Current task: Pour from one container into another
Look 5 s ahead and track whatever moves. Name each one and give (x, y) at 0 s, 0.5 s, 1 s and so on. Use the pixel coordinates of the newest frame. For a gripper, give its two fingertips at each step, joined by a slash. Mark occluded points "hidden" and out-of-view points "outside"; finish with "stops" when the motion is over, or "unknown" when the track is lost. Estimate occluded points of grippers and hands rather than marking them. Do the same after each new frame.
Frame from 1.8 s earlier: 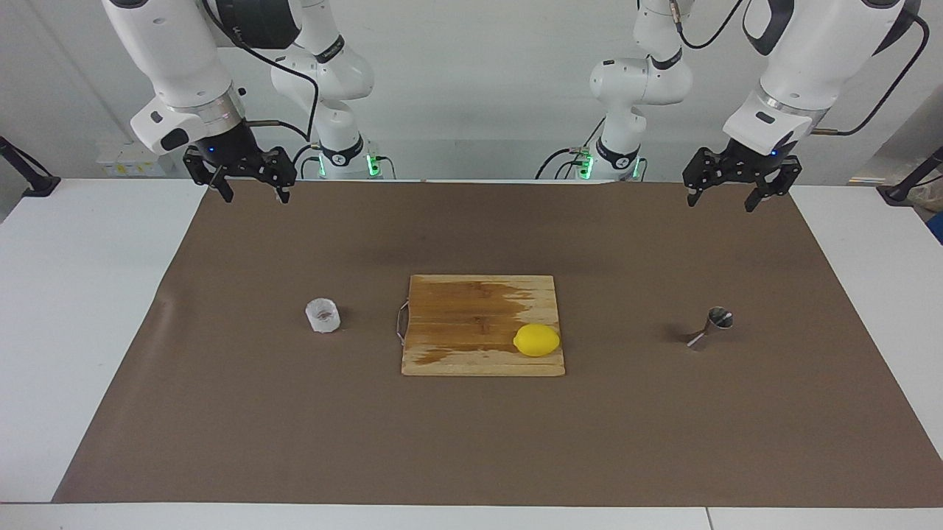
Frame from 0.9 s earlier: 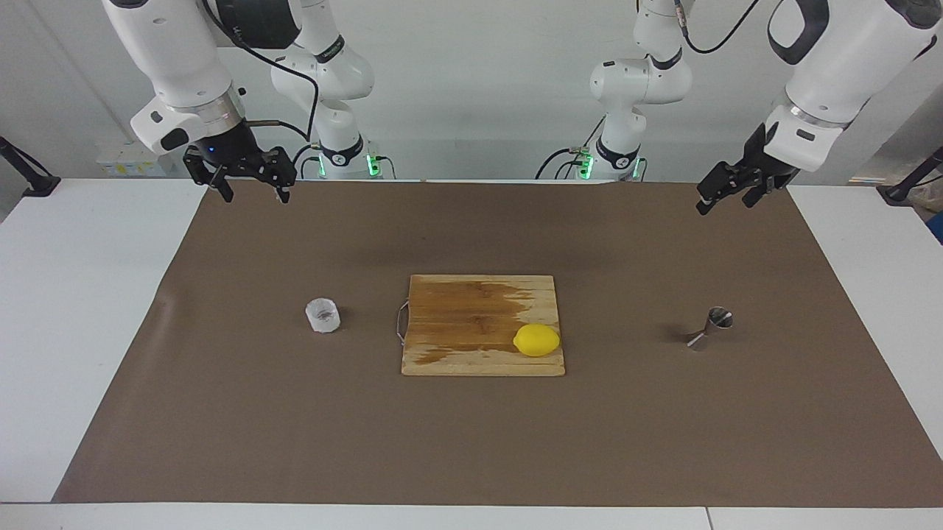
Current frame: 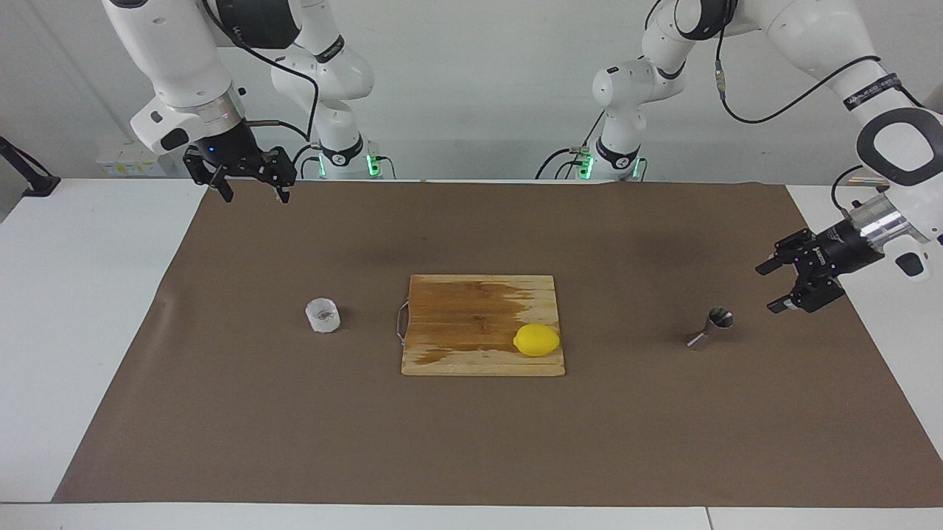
metal jigger: (710, 328) (710, 328) (710, 328) (710, 328) (710, 328) (700, 321) (690, 313) (673, 303) (615, 284) (548, 280) (497, 290)
robot's left gripper: (774, 309)/(762, 275) (784, 353)/(760, 314) (775, 362)/(748, 325) (746, 359)/(719, 323) (726, 352)/(701, 317) (713, 346)/(694, 319) (701, 334)/(695, 326) (669, 314)/(665, 305) (609, 291)/(606, 283) (543, 291)/(541, 281) (485, 301)/(483, 292)

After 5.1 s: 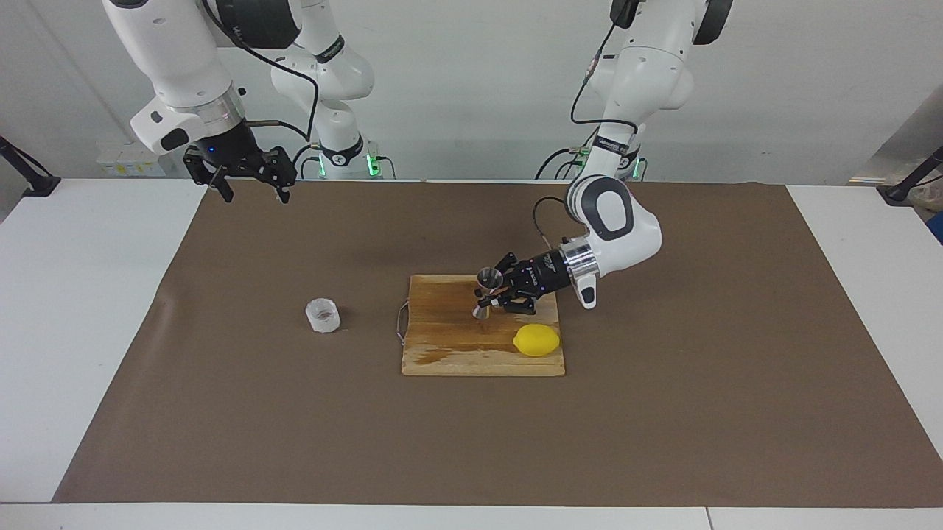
robot's left gripper: (481, 305)/(478, 296) (473, 309)/(470, 301) (476, 318)/(471, 307) (491, 323)/(478, 291) (504, 307)/(503, 281) (541, 279)/(561, 263) (584, 273)/(617, 261) (633, 258)/(675, 255) (695, 241)/(743, 241) (695, 212)/(747, 213) (697, 203)/(749, 204)
robot's right gripper: (232, 198)/(284, 199) (232, 198)/(284, 199) (232, 198)/(284, 199) (232, 198)/(284, 199) (232, 198)/(284, 199) (213, 204)/(267, 191) (214, 255)/(253, 221) (254, 319)/(274, 280) (295, 336)/(314, 299) (311, 336)/(327, 300) (311, 335)/(327, 299)

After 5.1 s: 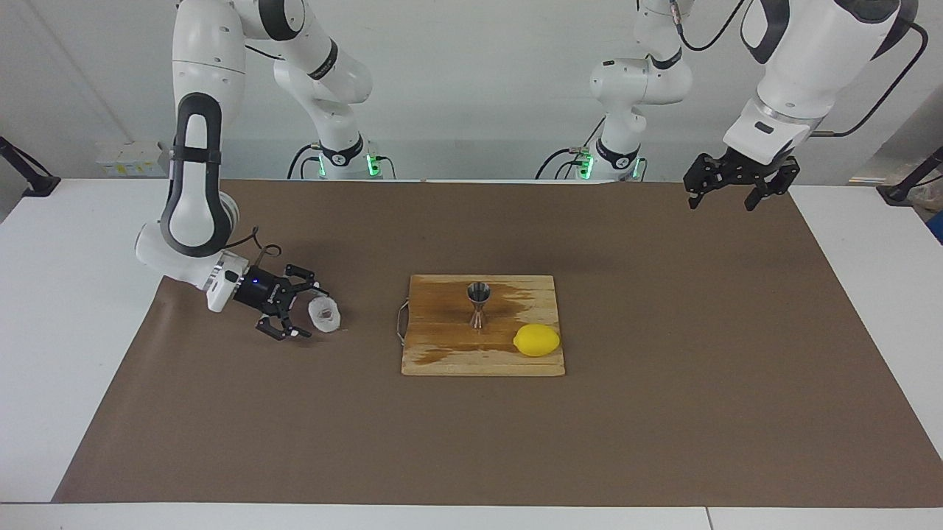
small translucent white cup: (324, 314) (324, 314) (330, 316) (335, 319) (365, 307) (408, 291) (427, 282) (437, 281) (447, 285) (454, 289) (454, 289)
robot's right gripper: (312, 335)/(328, 298) (308, 328)/(323, 291) (333, 341)/(350, 306) (337, 339)/(346, 321) (369, 327)/(377, 307) (406, 313)/(410, 294) (425, 304)/(423, 287) (444, 299)/(436, 284) (454, 305)/(444, 291) stops

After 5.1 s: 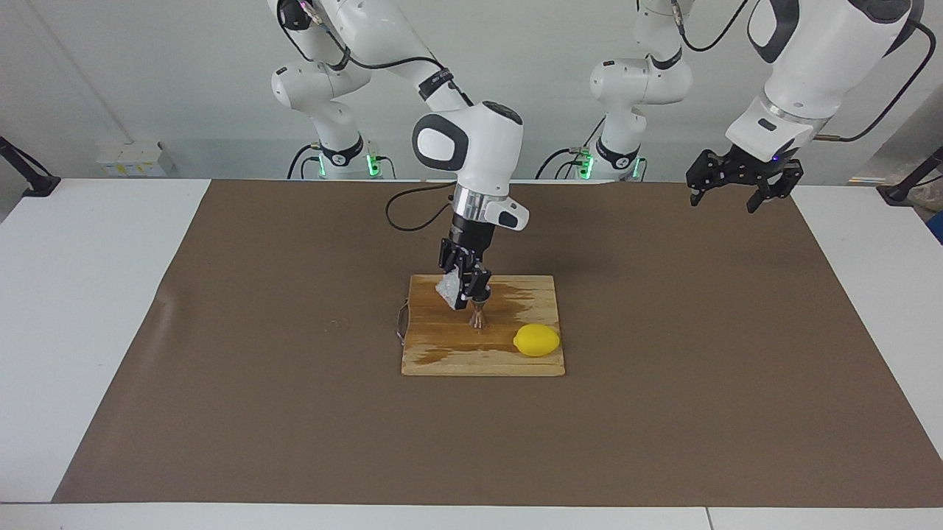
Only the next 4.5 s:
small translucent white cup: (454, 289) (454, 289) (445, 292) (395, 306) (344, 312) (328, 313) stops
robot's right gripper: (460, 308)/(449, 296) (460, 308)/(450, 296) (454, 310)/(450, 296) (393, 331)/(395, 312) (340, 335)/(346, 317) (337, 332)/(343, 314) (337, 337)/(345, 311) (307, 320)/(320, 283) (266, 306)/(296, 272) (260, 291)/(303, 272)

